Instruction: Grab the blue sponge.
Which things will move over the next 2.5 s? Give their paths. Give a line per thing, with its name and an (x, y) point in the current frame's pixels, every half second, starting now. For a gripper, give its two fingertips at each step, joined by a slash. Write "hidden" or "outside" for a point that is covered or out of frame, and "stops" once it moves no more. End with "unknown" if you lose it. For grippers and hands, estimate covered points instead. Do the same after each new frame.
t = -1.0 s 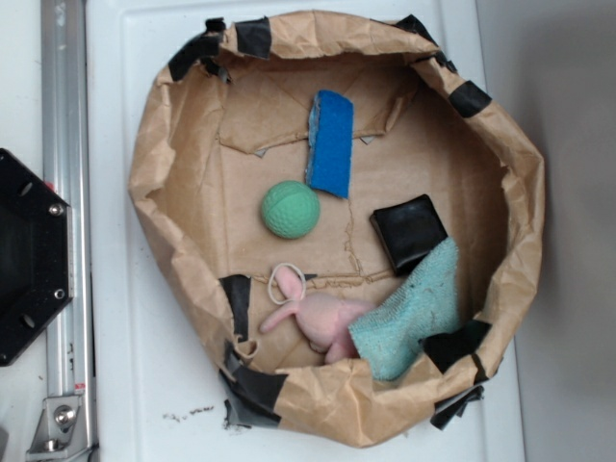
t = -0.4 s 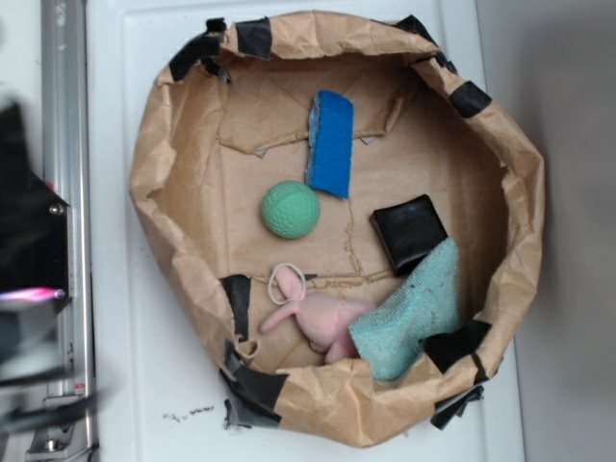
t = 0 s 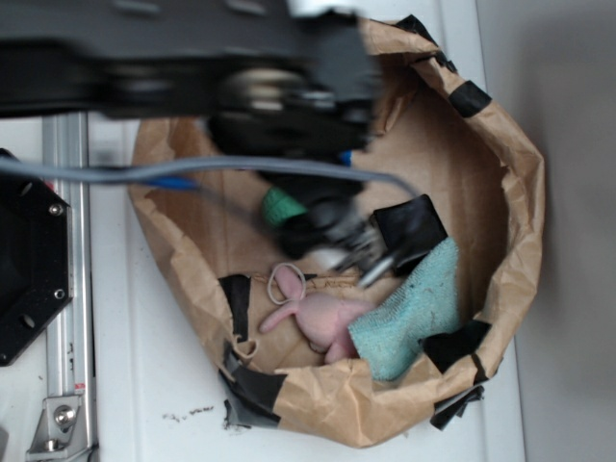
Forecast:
blue sponge: (330, 144) (330, 144) (335, 146) (345, 150) hidden hidden
black robot gripper: (252, 173)/(289, 236) (281, 150)/(341, 186) (291, 147)/(348, 171) (313, 156)/(355, 178) (313, 178)/(337, 210) (287, 173)/(287, 214)

